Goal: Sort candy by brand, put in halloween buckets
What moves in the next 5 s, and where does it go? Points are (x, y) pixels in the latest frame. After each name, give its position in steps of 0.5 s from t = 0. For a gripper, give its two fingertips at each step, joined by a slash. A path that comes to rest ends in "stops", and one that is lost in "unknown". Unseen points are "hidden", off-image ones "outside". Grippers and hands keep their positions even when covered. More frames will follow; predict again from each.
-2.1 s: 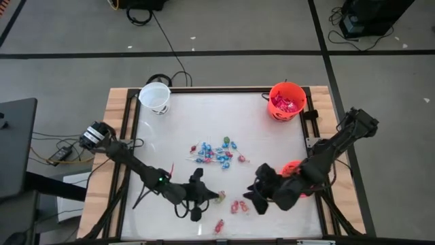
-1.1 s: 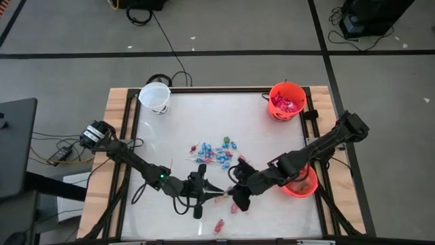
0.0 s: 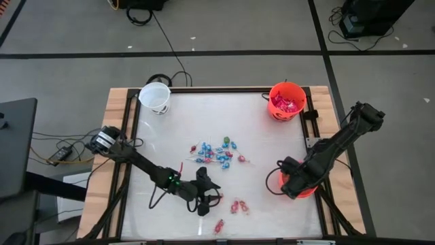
pink wrapped candy: (219, 199) (219, 199) (223, 196) (232, 191) (243, 186) (253, 182) hidden hidden hidden hidden hidden
pink wrapped candy: (235, 207) (235, 207) (235, 207) (235, 207) (235, 207) (235, 207) (235, 207) (235, 207) (235, 206) (239, 201) (243, 195)
robot's left gripper: (221, 188)/(221, 197) (218, 191)/(219, 199) (220, 195)/(220, 196) (233, 192)/(233, 192) (233, 193)/(233, 194) (234, 188)/(233, 194) (232, 194)/(230, 203) (239, 191)/(238, 199) (233, 199)/(230, 207) (237, 202)/(234, 209) (241, 194)/(241, 194)
robot's right gripper: (295, 180)/(296, 179) (284, 174)/(290, 167) (275, 174)/(281, 167) (245, 193)/(249, 185) (232, 193)/(235, 187) (249, 181)/(249, 180) (296, 175)/(296, 175) (297, 176)/(301, 173) (290, 178)/(299, 171) (287, 185)/(295, 178) (273, 187)/(276, 183)

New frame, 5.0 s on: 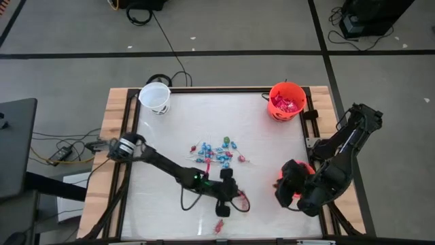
pink wrapped candy: (242, 195) (251, 186) (251, 186) (271, 177) hidden hidden hidden hidden hidden hidden (303, 182)
robot's left gripper: (240, 195)/(240, 195) (250, 185)/(250, 186) (250, 186)/(250, 187) (243, 187)/(243, 194) (240, 188)/(240, 194) (237, 187)/(237, 193) (238, 178)/(239, 184) (226, 160)/(227, 166) (213, 157)/(215, 163) (194, 156)/(195, 161) (190, 165)/(192, 170)
robot's right gripper: (275, 185)/(279, 181) (257, 189)/(260, 185) (254, 188)/(254, 187) (276, 180)/(277, 180) (300, 184)/(300, 184) (300, 187)/(303, 185) (277, 182)/(284, 176) (254, 193)/(258, 184) (243, 205)/(247, 195) (244, 208)/(247, 198) (244, 210)/(247, 201)

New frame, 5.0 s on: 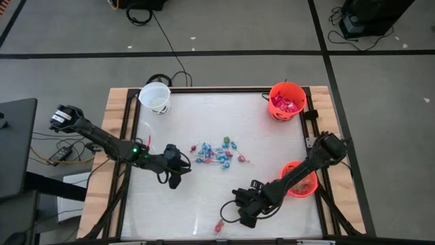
orange-red wrapped candy: hidden hidden (281, 176) (287, 180) hidden hidden hidden (294, 182) stops
pink wrapped candy: (219, 227) (219, 227) (219, 227) (219, 227) (219, 227) (219, 227) (219, 227) (219, 227) (218, 227) (226, 213) (241, 191)
robot's right gripper: (244, 210)/(247, 201) (249, 199)/(249, 199) (286, 177)/(287, 177) (294, 180)/(294, 180) (290, 182)/(293, 179) (284, 180)/(288, 176) (252, 205)/(253, 198) (229, 218)/(226, 210) (224, 229)/(218, 221) (219, 220)/(219, 219) (246, 190)/(246, 190)

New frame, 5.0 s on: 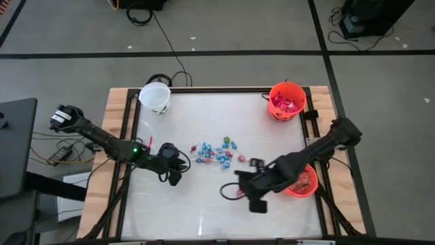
pink wrapped candy: (241, 191) (279, 184) (293, 180) stops
robot's left gripper: (186, 163)/(188, 167) (189, 162)/(190, 166) (189, 160)/(191, 164) (189, 161)/(191, 164) (191, 158)/(193, 161) (195, 147)/(198, 150) (193, 133)/(196, 136) (185, 117)/(187, 120) (179, 109)/(181, 113) (181, 103)/(184, 107) (181, 104)/(184, 108)
robot's right gripper: (246, 190)/(246, 190) (282, 175)/(282, 175) (297, 176)/(297, 176) (294, 182)/(295, 179) (288, 173)/(291, 165) (272, 169)/(275, 161) (237, 155)/(240, 147) (209, 140)/(214, 135) (224, 138)/(229, 133) (223, 142)/(230, 137) (225, 142)/(229, 139)

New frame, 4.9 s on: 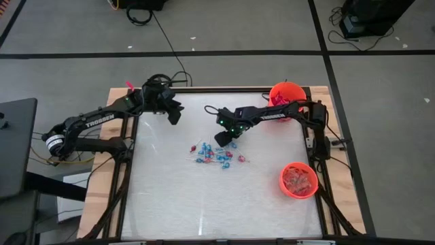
green lollipop: hidden hidden (205, 103) (204, 101) (201, 98) (187, 82) hidden hidden hidden hidden (162, 113)
blue lollipop: hidden hidden (203, 110) (203, 113) (205, 133) stops
white plastic bucket: (156, 98) (156, 98) (156, 98) (156, 98) (156, 98) (155, 98) (152, 96) (149, 95) (149, 96) (154, 99) (163, 106)
robot's left gripper: (181, 104)/(184, 108) (190, 108)/(192, 111) (195, 100)/(197, 107) (204, 104)/(205, 110) (205, 107)/(205, 107) (182, 85)/(182, 85) (159, 98)/(160, 98) (152, 86)/(153, 87) (152, 94)/(153, 94) (158, 100)/(164, 102) (173, 101)/(179, 102)
robot's right gripper: (225, 142)/(229, 139) (208, 126)/(211, 123) (202, 103)/(205, 100) (200, 102)/(202, 99) (200, 103)/(202, 100) (201, 103)/(206, 99) (205, 118)/(209, 112) (204, 121)/(208, 115) (206, 130)/(208, 123) (207, 132)/(209, 124) (206, 137)/(207, 128)

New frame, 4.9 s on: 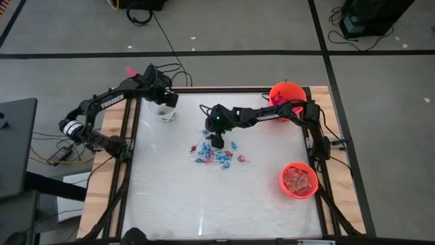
blue lollipop: (205, 132) (205, 132) (205, 132) (204, 128) (199, 115) (197, 111) (195, 111) hidden hidden hidden hidden
robot's left gripper: (170, 102)/(176, 103) (173, 83)/(178, 86) (177, 83)/(182, 87) (178, 84)/(183, 88) (186, 104)/(187, 110) (192, 107)/(192, 113) (190, 113)/(190, 114) (181, 106)/(181, 106) (158, 101)/(158, 101) (151, 99)/(155, 103) (161, 98)/(164, 103)
robot's right gripper: (206, 138)/(207, 129) (209, 135)/(212, 127) (205, 136)/(207, 130) (207, 133)/(207, 132) (202, 120)/(202, 120) (201, 112)/(201, 112) (200, 114)/(200, 114) (200, 117)/(202, 113) (197, 145)/(197, 138) (197, 147)/(197, 140) (198, 143)/(198, 142)

